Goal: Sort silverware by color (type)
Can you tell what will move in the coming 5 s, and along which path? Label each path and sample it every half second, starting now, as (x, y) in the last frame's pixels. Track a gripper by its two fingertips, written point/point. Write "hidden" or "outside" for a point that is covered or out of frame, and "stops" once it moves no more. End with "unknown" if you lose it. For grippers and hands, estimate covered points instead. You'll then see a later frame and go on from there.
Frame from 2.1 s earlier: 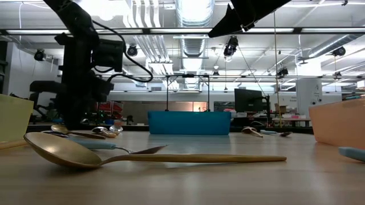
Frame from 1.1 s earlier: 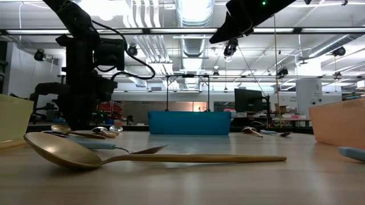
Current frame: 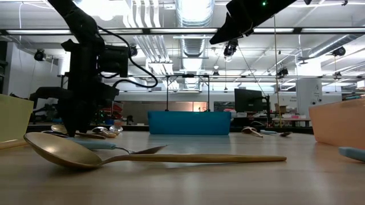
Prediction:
gold spoon: (76, 133) (77, 126) (78, 120) (86, 112) (124, 98) (163, 85) (181, 90) (188, 102) (197, 108) (198, 110) (197, 111)
robot's left gripper: (78, 140)/(69, 140) (78, 138)/(75, 139) (75, 134)/(75, 134) (96, 110)/(96, 110) (139, 77)/(139, 77) (171, 71)/(171, 71) (179, 93)/(179, 93) (187, 103)/(187, 103) (193, 108)/(193, 108) (189, 112)/(189, 112) (189, 112)/(189, 112)
robot's right gripper: (210, 44)/(211, 44) (210, 44)/(211, 44) (210, 44)/(211, 44) (211, 46)/(212, 46) (224, 43)/(225, 43) (233, 39)/(233, 39) stops

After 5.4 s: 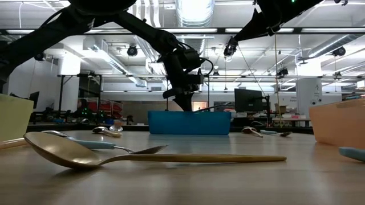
robot's left gripper: (189, 113)/(189, 113) (187, 114)/(187, 114) (184, 119)/(184, 119) (184, 119)/(184, 119) (188, 117)/(188, 117) (186, 119)/(186, 119) (185, 122)/(184, 122) (184, 121)/(183, 122) (180, 102)/(180, 102) (168, 83)/(168, 83) (149, 71)/(149, 71)

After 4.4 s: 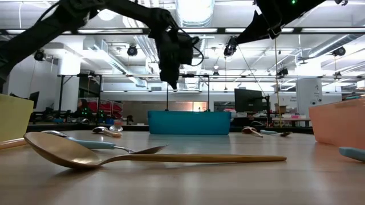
robot's left gripper: (172, 87)/(172, 86) (157, 74)/(157, 74) (130, 64)/(130, 64) (115, 68)/(115, 68) (113, 74)/(113, 74) (113, 74)/(113, 74) (111, 57)/(111, 57) (110, 30)/(110, 30) (100, 74)/(100, 74) (110, 94)/(110, 94) (105, 113)/(105, 113)
robot's right gripper: (235, 43)/(236, 44) (237, 46)/(238, 47) (232, 40)/(234, 41) (228, 50)/(230, 52) (207, 50)/(208, 52) (212, 67)/(213, 68) (220, 80)/(222, 81) (234, 73)/(235, 75) (244, 66)/(243, 68) (259, 54)/(257, 56) (265, 65)/(264, 67)

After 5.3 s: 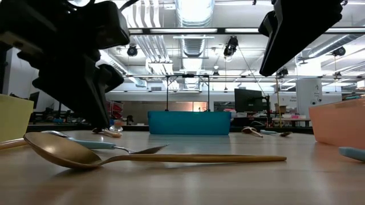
blue-handled spoon: (113, 147) (113, 147) (114, 147) (114, 135) (113, 92) (91, 48) (38, 30) (9, 62) (3, 72) (4, 85) (6, 90)
robot's left gripper: (105, 126)/(105, 126) (113, 129)/(106, 131) (113, 151)/(104, 155) (110, 149)/(109, 150) (127, 85)/(126, 85) (99, 38)/(99, 37) (38, 31)/(38, 30) outside outside outside outside
robot's right gripper: (268, 72)/(266, 73) (266, 72)/(265, 73) (266, 72)/(264, 73) (251, 68)/(250, 69) (229, 55)/(229, 55) (216, 49)/(217, 49) (216, 54)/(217, 53) (217, 55)/(218, 54) stops

